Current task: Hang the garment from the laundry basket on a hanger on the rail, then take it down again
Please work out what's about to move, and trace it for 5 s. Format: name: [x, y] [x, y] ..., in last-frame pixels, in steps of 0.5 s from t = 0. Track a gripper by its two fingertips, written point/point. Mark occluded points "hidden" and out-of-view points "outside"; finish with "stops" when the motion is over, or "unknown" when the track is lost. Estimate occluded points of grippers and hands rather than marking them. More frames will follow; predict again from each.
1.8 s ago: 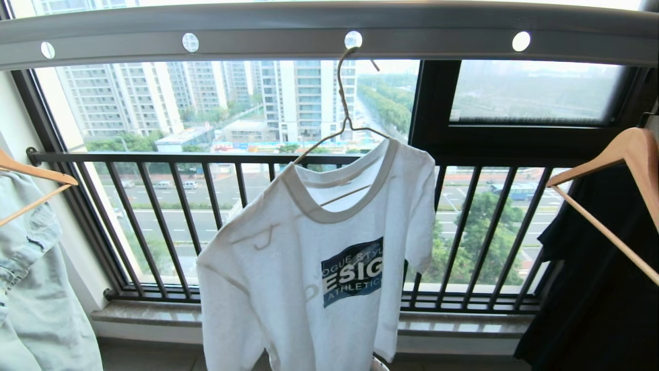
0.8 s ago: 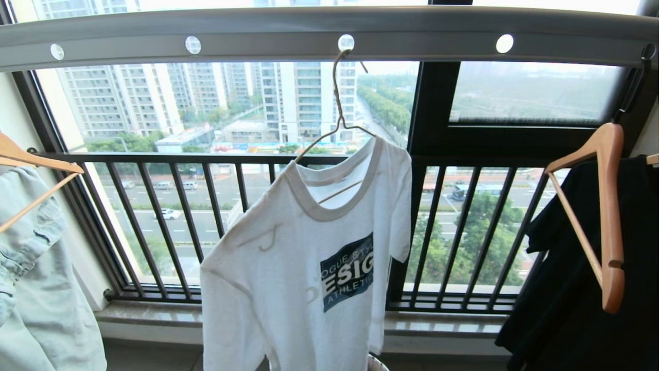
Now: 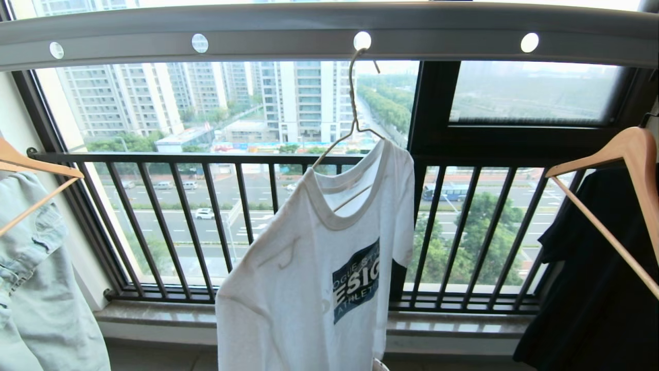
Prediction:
thin wire hanger: [329, 177] [331, 183] [327, 179] [320, 176] [316, 178] [331, 180] [332, 183] [329, 187] [328, 186] stops
robot's left gripper: outside outside outside outside outside outside outside outside outside outside [138, 113]/[140, 113]

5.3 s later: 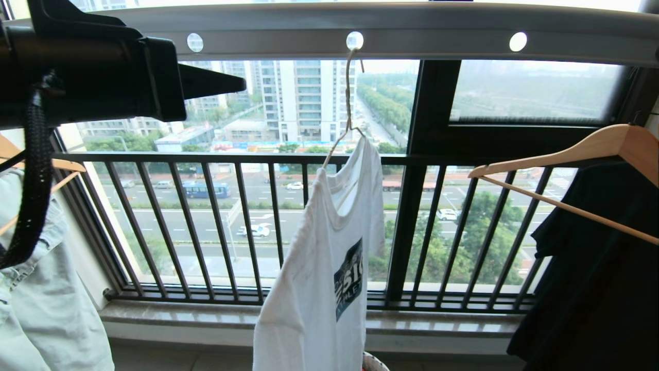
white printed T-shirt: [321, 268] [333, 268] [338, 268] [334, 267] [329, 266] [321, 264] [310, 261] [290, 260] [263, 261] [250, 261] [255, 278]
thin wire hanger: [329, 185] [339, 186] [343, 186] [338, 183] [333, 181] [325, 179] [313, 178] [293, 172] [270, 168] [255, 164] [252, 198]
robot's left gripper: [239, 81]/[244, 81] [295, 105]/[333, 109] [313, 108]/[367, 117] [323, 119]/[383, 131] [325, 129]/[363, 137] [342, 130]/[345, 131] [333, 132]/[337, 133] [323, 115]/[326, 115] [309, 106]/[313, 106] [291, 87]/[295, 86] [241, 71]/[245, 70]

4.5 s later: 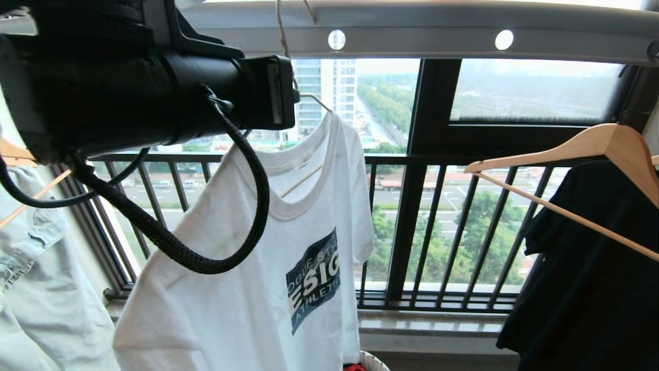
white printed T-shirt: [250, 260] [254, 277] [259, 293] [263, 310] [269, 319] [269, 316] [268, 309] [276, 305] [286, 301] [300, 294] [310, 292]
thin wire hanger: [255, 162] [252, 196] [248, 231] [246, 265] [260, 286] [259, 280] [257, 267] [267, 259] [279, 253] [294, 244] [306, 243]
robot's left gripper: [294, 90]/[298, 90] [244, 65]/[249, 64] [223, 178]/[227, 179] [265, 214]/[269, 216] [284, 231]/[287, 233] [282, 227]/[285, 228] [279, 212]/[283, 213] [280, 197]/[283, 198] [294, 197]/[297, 197] [316, 196]/[319, 196] [323, 195]/[326, 196]
robot's right gripper: outside outside outside outside outside outside outside [621, 232]/[622, 231] [498, 191]/[499, 191] [433, 188]/[434, 188] [407, 212]/[407, 213]

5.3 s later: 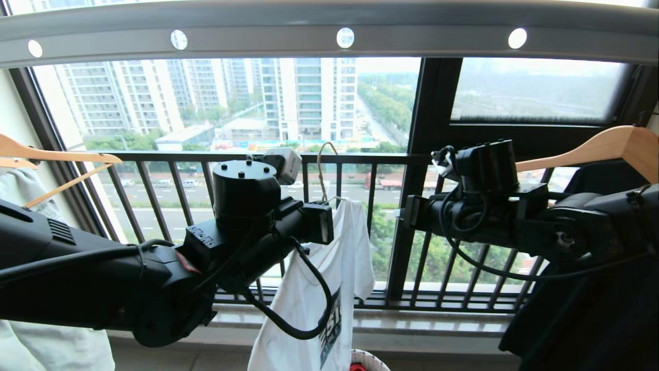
white printed T-shirt: [312, 294] [322, 294] [327, 291] [327, 290] [327, 288] [328, 287] [338, 287] [345, 288] [352, 286] [366, 282] [367, 286]
thin wire hanger: [310, 246] [321, 247] [326, 242] [326, 240] [326, 238] [326, 236] [333, 239] [340, 242] [345, 243] [348, 236] [345, 213]
robot's left gripper: [325, 200]/[327, 200] [332, 201]/[335, 201] [336, 198]/[339, 198] [336, 197]/[339, 197] [337, 194]/[340, 194] [336, 192]/[339, 192] [337, 194]/[340, 194] [342, 200]/[345, 200] [344, 208]/[347, 208] [343, 207]/[346, 207] [340, 200]/[343, 200]
robot's right gripper: [397, 216]/[401, 217] [371, 219]/[401, 221] [357, 223]/[399, 224] [347, 222]/[392, 222] [351, 222]/[397, 222] [367, 215]/[401, 216] [386, 203]/[386, 204] [396, 196]/[396, 196] [412, 186]/[413, 186] [427, 178]/[428, 178] [424, 187]/[425, 187]

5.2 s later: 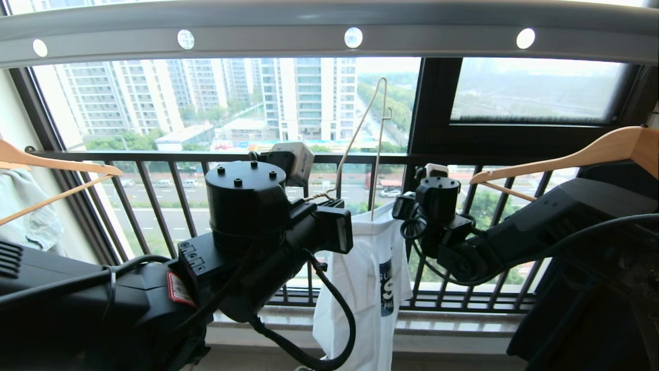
white printed T-shirt: [362, 291] [374, 298] [371, 308] [369, 319] [363, 329] [359, 332] [356, 346] [353, 358] stops
thin wire hanger: [343, 201] [338, 211] [323, 225] [305, 239] [288, 245] [281, 238] [275, 229] [270, 222] [267, 229] [261, 248] [230, 267]
robot's left gripper: [340, 198]/[342, 198] [336, 208]/[339, 208] [319, 222]/[322, 222] [300, 233]/[302, 233] [286, 237]/[289, 238] [277, 229]/[279, 229] [274, 221]/[276, 221] [265, 210]/[267, 210] [262, 214]/[264, 214] [265, 232]/[267, 233] [229, 255]/[231, 256]
robot's right gripper: [410, 198]/[411, 198] [380, 223]/[381, 223] [377, 240]/[377, 240] [378, 255]/[379, 255] [372, 270]/[373, 269] [367, 272]/[368, 272] [364, 272]/[370, 266] [362, 284]/[380, 265] [392, 282]/[393, 282] [435, 293]/[436, 292] [515, 274]/[516, 274]

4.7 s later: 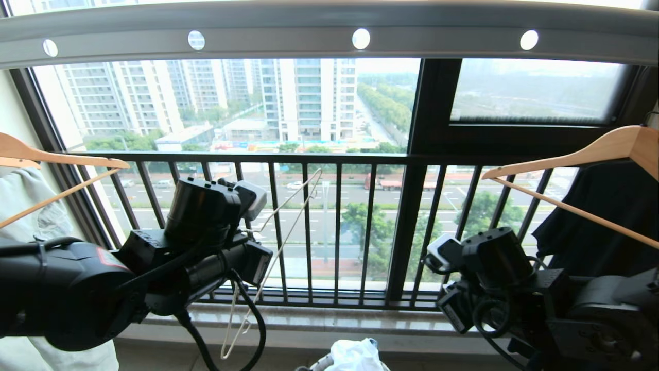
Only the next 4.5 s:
thin wire hanger: [258, 255] [216, 274] [182, 282] [161, 281] [158, 276] [155, 272] [182, 255] [197, 261] [192, 240] [182, 212]
robot's left gripper: [257, 240]/[259, 241] [213, 264]/[215, 265] [164, 267]/[167, 268] [144, 270]/[147, 271] [138, 272]/[141, 273] [140, 266]/[143, 267] [177, 243]/[180, 244] [190, 244]/[192, 245] [200, 231]/[202, 232] [178, 189]/[180, 190]
robot's right gripper: [452, 289]/[452, 288] [567, 262]/[569, 261] outside outside outside outside stops

